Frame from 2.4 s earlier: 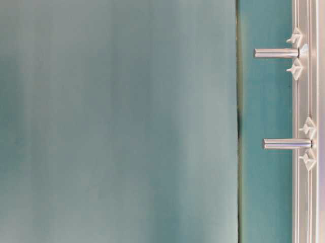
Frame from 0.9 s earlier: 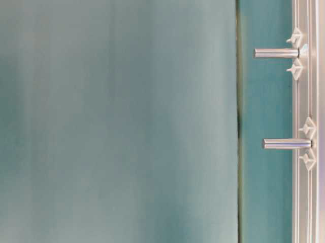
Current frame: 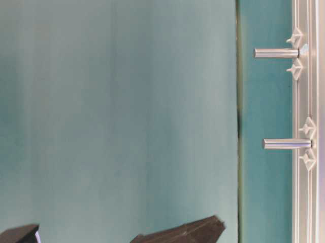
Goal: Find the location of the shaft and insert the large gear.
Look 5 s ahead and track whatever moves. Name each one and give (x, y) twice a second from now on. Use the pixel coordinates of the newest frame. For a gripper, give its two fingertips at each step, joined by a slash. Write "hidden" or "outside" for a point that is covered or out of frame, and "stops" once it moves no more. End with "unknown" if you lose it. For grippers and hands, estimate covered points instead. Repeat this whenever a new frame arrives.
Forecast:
robot's left gripper: (201, 222)/(201, 224) (246, 202)/(247, 204) (289, 185)/(291, 186) outside outside outside (322, 165)/outside outside outside outside outside

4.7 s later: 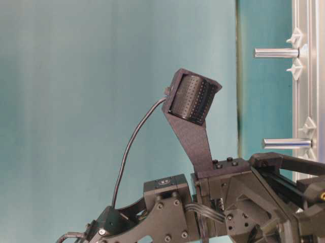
large blue gear: hidden hidden hidden hidden hidden hidden (232, 144) (196, 135) (178, 124) (194, 94) (218, 81)
robot's left gripper: outside outside outside outside outside (258, 138)/(288, 158) (205, 132)/(222, 152) (169, 125)/(176, 140) (152, 113)/(157, 124) (167, 84)/(177, 92) (191, 72)/(205, 76)

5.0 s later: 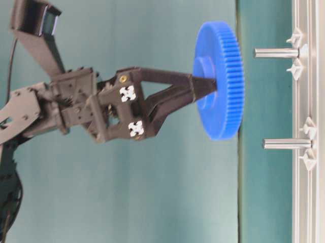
large blue gear: (219, 80) (233, 64) (250, 50) (256, 46) (255, 50) (254, 52) (254, 52) (266, 52) (278, 52) (288, 52) (288, 52)
robot's left gripper: (192, 71)/(205, 75) (212, 49)/(230, 52) (224, 40)/(243, 40) (228, 43)/(247, 43) (225, 50)/(242, 49) (226, 51)/(244, 50) (228, 52)/(245, 52) (226, 54)/(247, 54) (220, 49)/(240, 48) (213, 50)/(232, 49) (213, 48)/(232, 47)

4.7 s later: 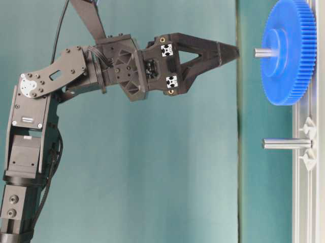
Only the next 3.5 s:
robot's left gripper: (214, 49)/(233, 49) (213, 46)/(232, 45) (189, 43)/(204, 41) (179, 45)/(192, 41) (173, 44)/(185, 38) stops

